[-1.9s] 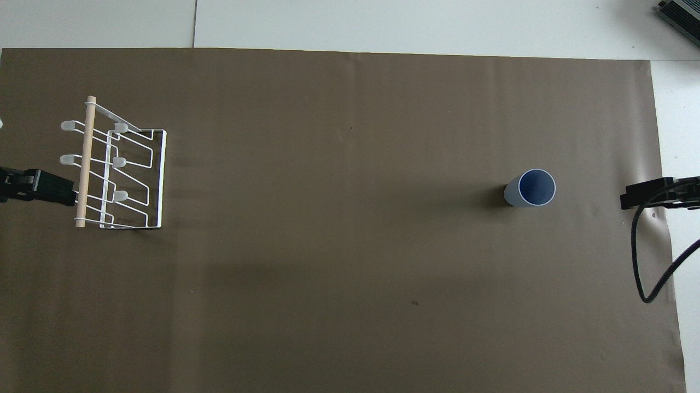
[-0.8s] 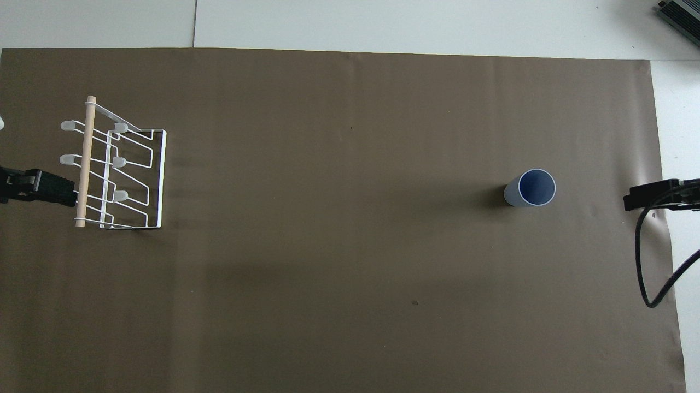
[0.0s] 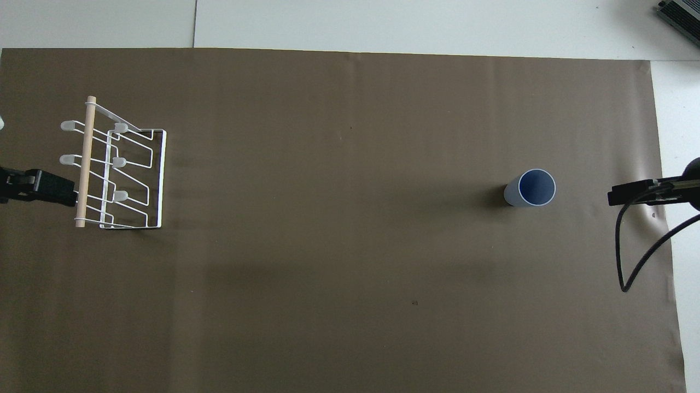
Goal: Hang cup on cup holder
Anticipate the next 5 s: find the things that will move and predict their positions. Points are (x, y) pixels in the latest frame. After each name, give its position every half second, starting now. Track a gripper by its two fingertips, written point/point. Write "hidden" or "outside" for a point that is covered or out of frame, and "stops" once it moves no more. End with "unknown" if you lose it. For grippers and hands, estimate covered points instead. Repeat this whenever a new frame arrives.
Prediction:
blue cup: (530, 189) (530, 189) (530, 189) (530, 189) (530, 189) (529, 186) (528, 175) (499, 161) (467, 169) (433, 159) (412, 137)
robot's left gripper: (68, 196)/(5, 194) (68, 196)/(5, 194) (74, 200)/(9, 196) (91, 202)/(31, 201) (93, 201)/(32, 203) (95, 205)/(35, 207) (96, 208)/(36, 211) (104, 208)/(46, 212) (141, 190)/(93, 208) (196, 139)/(164, 183) (238, 85)/(225, 145)
robot's right gripper: (668, 196)/(612, 198) (616, 187)/(569, 189) (585, 183)/(544, 187) (571, 184)/(533, 188) (560, 179)/(537, 181) (546, 180)/(544, 180) (547, 171)/(545, 171) (520, 157)/(518, 157) (487, 167)/(486, 167) (455, 163)/(454, 162) (429, 149)/(429, 147)

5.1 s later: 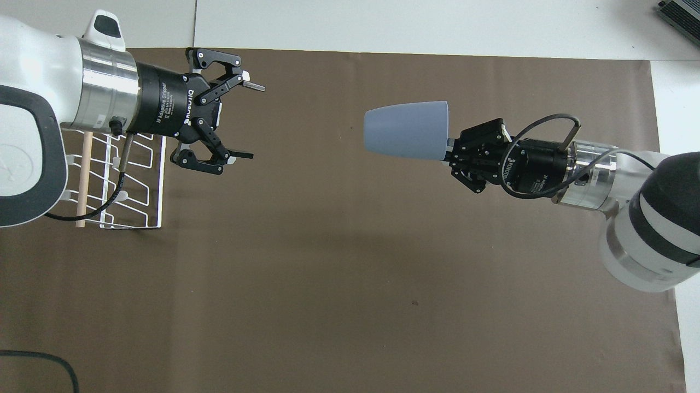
blue cup: (408, 131) (362, 141) (357, 145) (342, 146) (338, 147) (326, 155) (326, 155) (326, 155) (326, 155) (328, 153) (329, 149)
robot's left gripper: (256, 88)/(245, 148) (272, 84)/(270, 146) (270, 81)/(271, 143) (277, 83)/(277, 148) (299, 103)/(297, 166) (309, 119)/(307, 182) (302, 120)/(301, 177) (303, 122)/(303, 176) stops
robot's right gripper: (422, 149)/(422, 147) (378, 160)/(378, 158) (373, 164)/(373, 162) (357, 167)/(358, 165) (355, 167)/(355, 165) (345, 174)/(345, 172) (345, 174)/(346, 172) (345, 174)/(346, 172) (346, 174)/(346, 171) (348, 172)/(348, 170) (349, 171)/(350, 167)

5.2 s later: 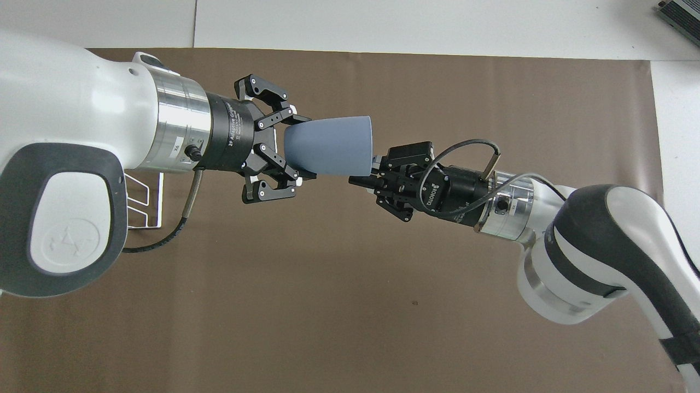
blue cup: (329, 146) (322, 143) (290, 143) (235, 152) (185, 145) (139, 135) (123, 114) (115, 108) (122, 119) (132, 135) (140, 136)
robot's left gripper: (304, 122)/(308, 169) (303, 120)/(308, 167) (269, 113)/(272, 158) (219, 120)/(211, 161) (173, 117)/(148, 148) (138, 105)/(106, 123) (127, 87)/(92, 97) (115, 85)/(78, 94) (125, 99)/(91, 108) (130, 99)/(89, 109) (129, 102)/(79, 111)
robot's right gripper: (349, 175)/(351, 162) (360, 192)/(365, 150) (397, 186)/(388, 153) (464, 179)/(433, 165) (528, 174)/(484, 174) (594, 175)/(543, 175) (656, 182)/(598, 177) (663, 187)/(605, 182) (677, 188)/(618, 181) (686, 191)/(627, 183) (687, 194)/(628, 188)

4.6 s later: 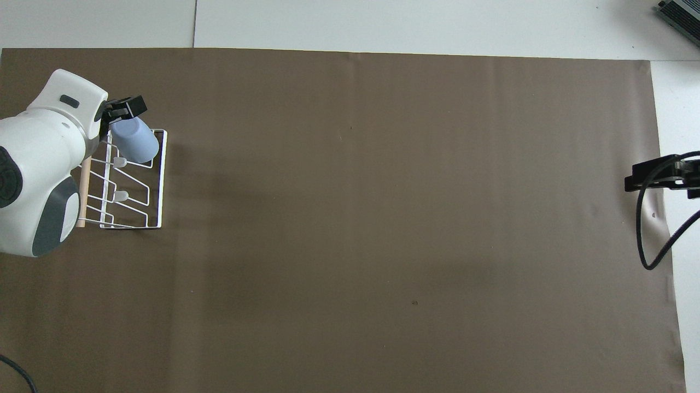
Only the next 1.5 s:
robot's left gripper: (132, 99)/(86, 110) (126, 106)/(75, 115) (138, 130)/(82, 134) (107, 147)/(47, 142)
robot's right gripper: (688, 192)/(629, 184) (686, 194)/(627, 188) (666, 191)/(608, 187) (667, 191)/(608, 187)

